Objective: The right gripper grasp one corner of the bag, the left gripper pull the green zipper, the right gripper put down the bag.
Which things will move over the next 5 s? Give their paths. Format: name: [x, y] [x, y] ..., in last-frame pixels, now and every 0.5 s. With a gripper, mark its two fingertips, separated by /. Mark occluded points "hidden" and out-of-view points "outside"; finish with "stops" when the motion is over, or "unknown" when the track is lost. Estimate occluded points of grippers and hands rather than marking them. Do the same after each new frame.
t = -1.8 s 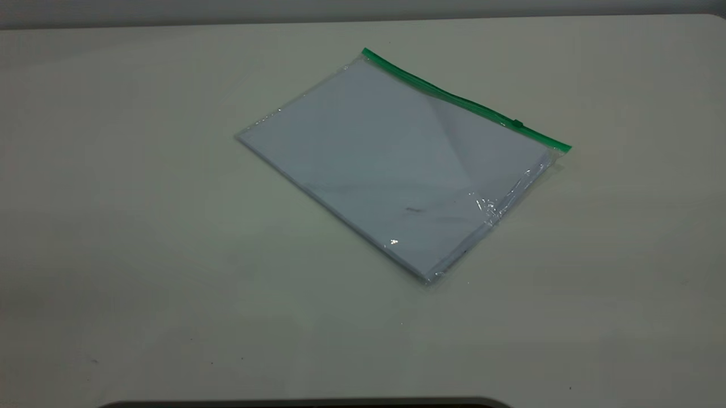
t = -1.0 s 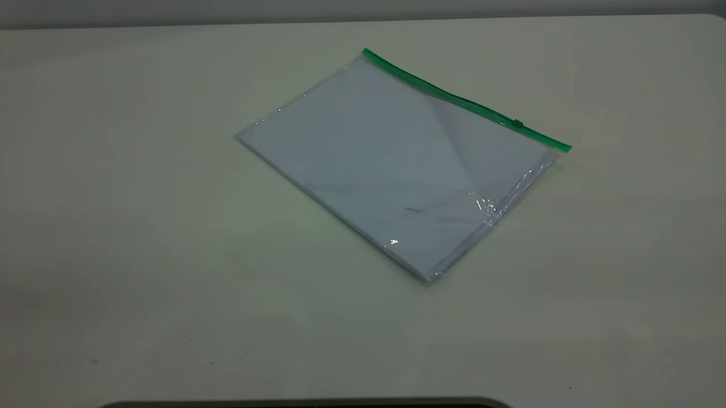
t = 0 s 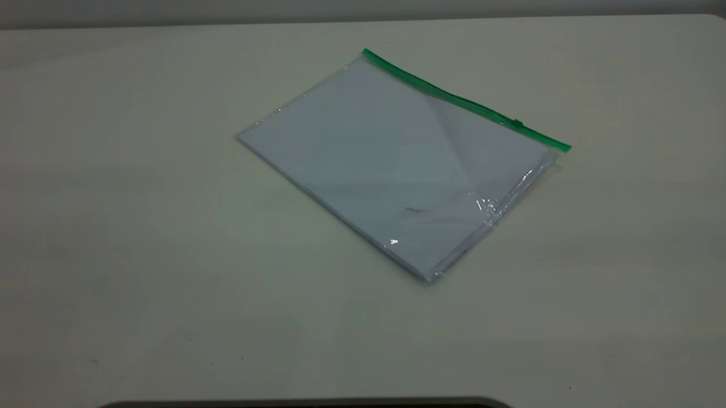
clear plastic bag with green zipper: [400, 161] [400, 161] [400, 161] [400, 161] [400, 161] [400, 161] [400, 161] [396, 154] [390, 146] [383, 138] [360, 165]
robot's left gripper: outside outside outside outside outside outside outside outside outside outside/[341, 8] [382, 33]/[386, 73]
robot's right gripper: outside outside [717, 61]/outside [560, 125]/[597, 132] [523, 155]/[554, 163] [544, 165]/[570, 178] [524, 154]/[544, 168] [496, 167]/[510, 174] [496, 135]/[498, 135] [487, 82]/[488, 82] [454, 123]/[455, 122]

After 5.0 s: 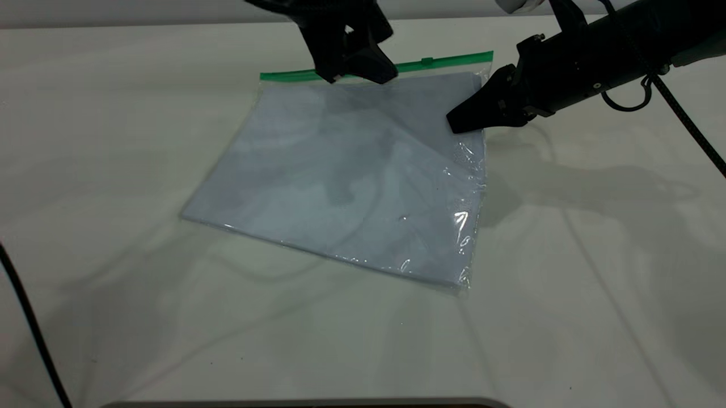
clear plastic bag with green zipper: [357, 168] [354, 159] [353, 158] [352, 157] [365, 148] [383, 140] [377, 156] [356, 177] [341, 186] [334, 190] [342, 185]
robot's left gripper: [385, 35]/[389, 75] [398, 39]/[403, 79] [413, 43]/[417, 74] [413, 60]/[415, 73] [411, 62]/[411, 65] [376, 59]/[376, 62] [383, 54]/[384, 64] [393, 39]/[395, 73] [412, 70]/[412, 103] [412, 83]/[411, 99] [407, 82]/[407, 86]
robot's right gripper: [453, 122]/[454, 122] [451, 109]/[452, 109] [450, 107]/[451, 107] [450, 107]/[451, 106] [452, 102]/[453, 102] [504, 76]/[505, 76] [461, 113]/[462, 113] [456, 130]/[457, 129] [434, 136]/[435, 135] [433, 137]/[434, 135] [433, 124]/[434, 123]

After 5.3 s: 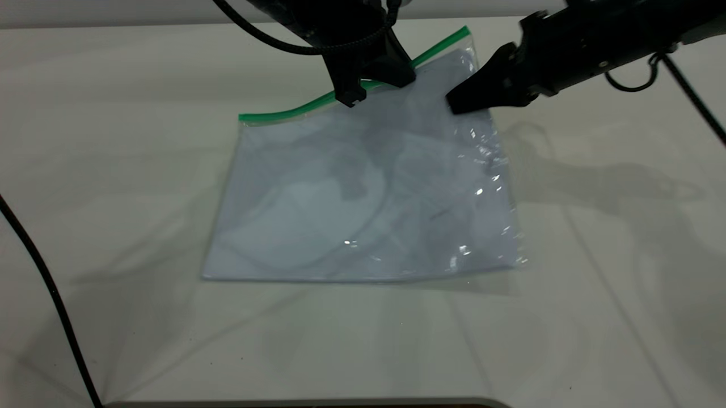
clear plastic bag with green zipper: [362, 177] [382, 166] [401, 157] [410, 154] [416, 154] [423, 157] [420, 175] stops
robot's left gripper: [403, 76]/[403, 80] [367, 83]/[367, 86] [321, 84]/[322, 87] [281, 101]/[282, 103] [261, 109]/[263, 116] [247, 87]/[259, 104] [229, 7]/[251, 17] outside outside outside outside
robot's right gripper: [454, 100]/[455, 100] [467, 85]/[468, 84] [484, 69]/[485, 69] [491, 68]/[492, 68] [497, 69]/[498, 69] [503, 71]/[506, 71] [522, 77]/[558, 78] outside outside outside outside

